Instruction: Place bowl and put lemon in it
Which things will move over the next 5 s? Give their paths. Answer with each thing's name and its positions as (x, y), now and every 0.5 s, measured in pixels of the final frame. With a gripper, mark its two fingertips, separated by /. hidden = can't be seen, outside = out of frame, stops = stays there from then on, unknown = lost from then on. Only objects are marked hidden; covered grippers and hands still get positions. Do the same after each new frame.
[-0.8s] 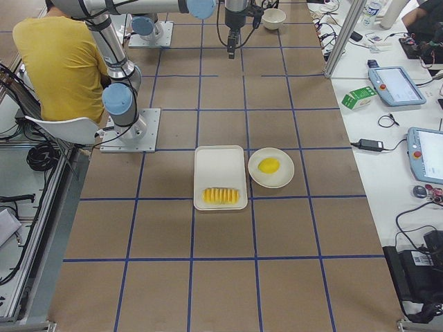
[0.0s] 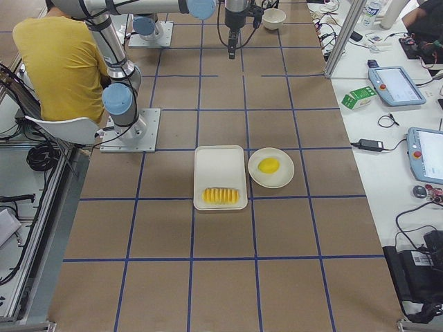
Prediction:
yellow lemon: (269, 165) (269, 165) (269, 165) (269, 165) (269, 165) (269, 164) (269, 150) (269, 137) (267, 119) (265, 101) (260, 94)
left gripper: (231, 59)/(231, 53) (242, 92)/(242, 85) (252, 126)/(253, 118) (259, 149)/(260, 139) (264, 162)/(265, 152) (268, 173)/(269, 162) (267, 158)/(268, 148) (266, 144)/(267, 134) (263, 126)/(265, 117) (260, 108)/(262, 99) (255, 100)/(258, 91)
right gripper: outside outside (276, 10)/(276, 6) (275, 12)/(275, 8) (274, 16)/(274, 11) (273, 19)/(273, 14) (272, 18)/(272, 14) (271, 18)/(271, 14) (271, 22)/(271, 19) (271, 27)/(271, 23) (263, 39)/(263, 36)

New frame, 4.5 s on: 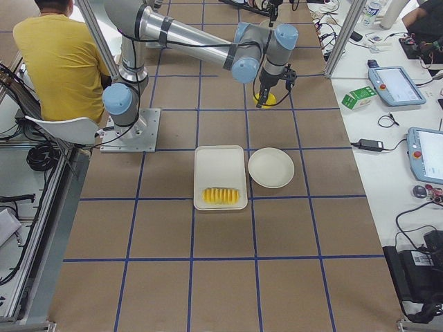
yellow lemon: (265, 100) (260, 93) (255, 86) (252, 78) (251, 67) (250, 60) (248, 62) (247, 65) (246, 66) stops
left gripper: (260, 107)/(262, 98) (255, 100)/(258, 91) (250, 92)/(253, 84) (246, 84)/(249, 75) (246, 73)/(248, 65) (246, 66)/(247, 58) (245, 68)/(246, 60) (243, 69)/(245, 62) (244, 67)/(245, 61) (245, 65)/(245, 59) (241, 62)/(241, 56)
right gripper: (271, 27)/(271, 24) (262, 40)/(262, 36) (253, 53)/(253, 49) (247, 58)/(247, 55) (247, 43)/(247, 39) (248, 33)/(248, 28) outside outside outside outside outside

